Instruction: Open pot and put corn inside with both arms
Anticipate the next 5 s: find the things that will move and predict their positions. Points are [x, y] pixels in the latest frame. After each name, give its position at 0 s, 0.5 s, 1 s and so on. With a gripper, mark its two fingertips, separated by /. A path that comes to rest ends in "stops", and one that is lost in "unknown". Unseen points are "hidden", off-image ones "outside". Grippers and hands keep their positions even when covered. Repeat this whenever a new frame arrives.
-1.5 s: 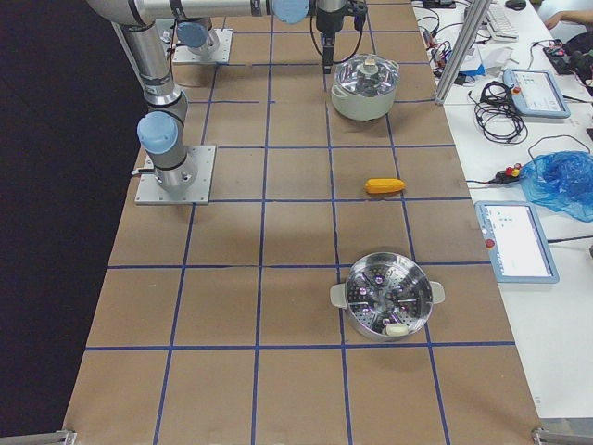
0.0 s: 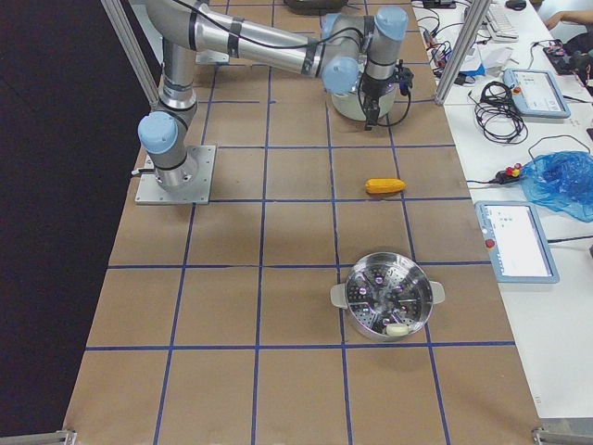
yellow corn cob: [385, 186] [385, 186] [385, 188] [385, 178] [377, 145] [366, 108] [371, 81] [374, 70] [373, 79] [371, 88] [370, 93]
glass pot lid: hidden [367, 72] [367, 72] [367, 72] [367, 69] [367, 63] hidden hidden hidden hidden [351, 40]
left gripper: outside [371, 45]/[371, 39] [372, 55]/[371, 48] [372, 68]/[372, 61] [372, 65]/[371, 59] [371, 58]/[371, 53] [363, 38]/[363, 34] [358, 27]/[358, 24] [356, 30]/[356, 27] [354, 34]/[354, 30] [353, 36]/[353, 32]
right gripper: [369, 131]/[370, 122] [379, 174]/[380, 164] [384, 195]/[385, 186] [382, 184]/[383, 176] [374, 152]/[375, 145] [362, 115]/[364, 107] [369, 87]/[370, 80] [374, 71]/[374, 65] [375, 71]/[374, 64] [376, 71]/[375, 63] [371, 73]/[370, 65]

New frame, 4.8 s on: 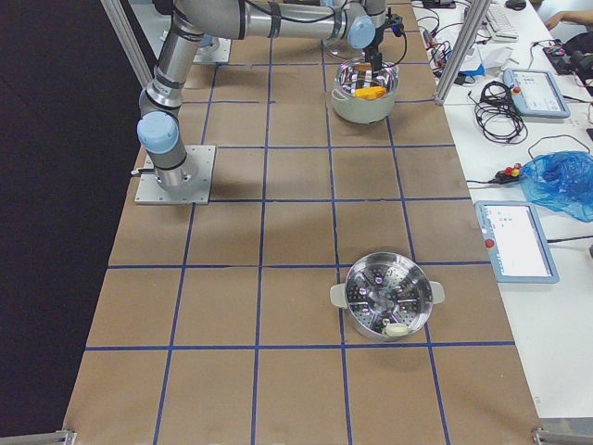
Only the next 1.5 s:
right gripper: [377, 71]/[375, 63] [364, 74]/[363, 66] [352, 78]/[351, 69] [339, 81]/[339, 72]

